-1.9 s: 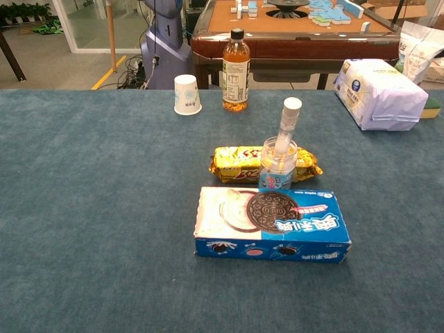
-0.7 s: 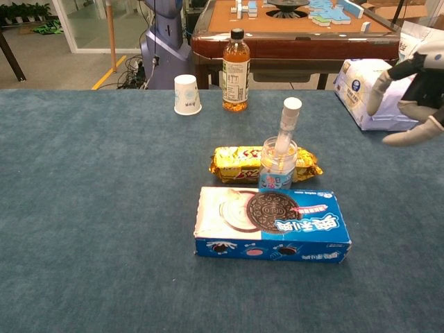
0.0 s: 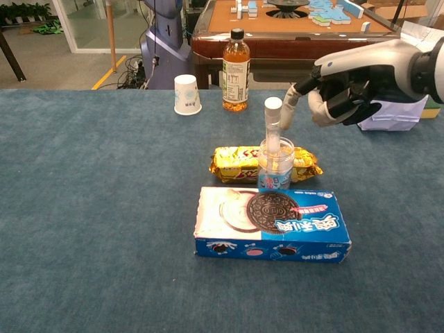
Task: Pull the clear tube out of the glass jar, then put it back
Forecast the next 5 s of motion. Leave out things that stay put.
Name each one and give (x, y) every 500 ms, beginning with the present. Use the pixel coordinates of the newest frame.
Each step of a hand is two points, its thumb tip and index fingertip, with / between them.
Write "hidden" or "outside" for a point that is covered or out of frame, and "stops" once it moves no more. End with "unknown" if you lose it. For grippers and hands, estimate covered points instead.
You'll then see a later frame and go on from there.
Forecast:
clear tube with white cap: (273, 146) (276, 145) (267, 144) (268, 141) (271, 142) (273, 143) (273, 143) (273, 143) (272, 143) (270, 141) (270, 136)
five-fingered robot hand: (313, 94)/(284, 127) (317, 95)/(289, 128) (302, 96)/(273, 128) (302, 88)/(273, 119) (324, 75)/(302, 102) (343, 88)/(336, 93) (323, 123)/(325, 102) (288, 136)/(290, 111) (274, 143)/(276, 118) (268, 141)/(271, 117) (266, 136)/(269, 114)

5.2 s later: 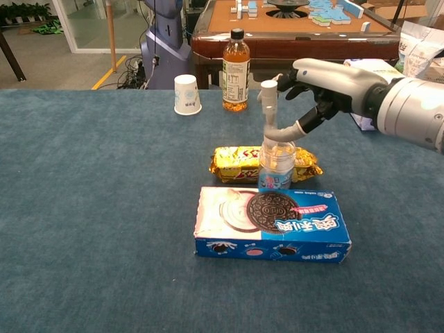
clear tube with white cap: (271, 133) (286, 90) (318, 64) (345, 64) (358, 70) (371, 92) (371, 92) (372, 86) (384, 97) (384, 94) (379, 80)
five-fingered robot hand: (266, 133)/(269, 112) (282, 89)/(286, 72) (318, 52)/(321, 36) (346, 51)/(349, 35) (363, 55)/(365, 39) (373, 84)/(375, 66) (375, 82)/(376, 65) (378, 74)/(377, 58) (385, 92)/(385, 74) (386, 91)/(385, 72) (383, 74)/(383, 57)

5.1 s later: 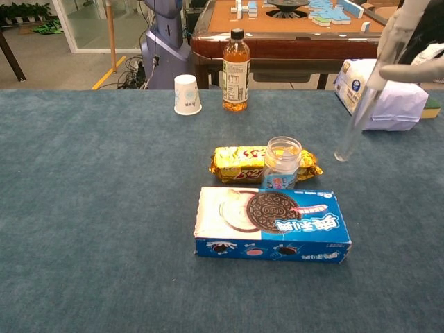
clear tube with white cap: (378, 78) (377, 71) (357, 65) (320, 57) (305, 69) (298, 97) (292, 119) (289, 134) (288, 140) (290, 145) (293, 146)
five-fingered robot hand: (382, 71)/(382, 55) (383, 62)/(384, 45) (363, 53)/(364, 37) (326, 42)/(328, 27) (307, 60)/(309, 46) (297, 92)/(298, 78) (292, 115)/(292, 102) (288, 130)/(287, 117) (286, 138)/(286, 124) (290, 140)/(289, 117) (306, 126)/(296, 88)

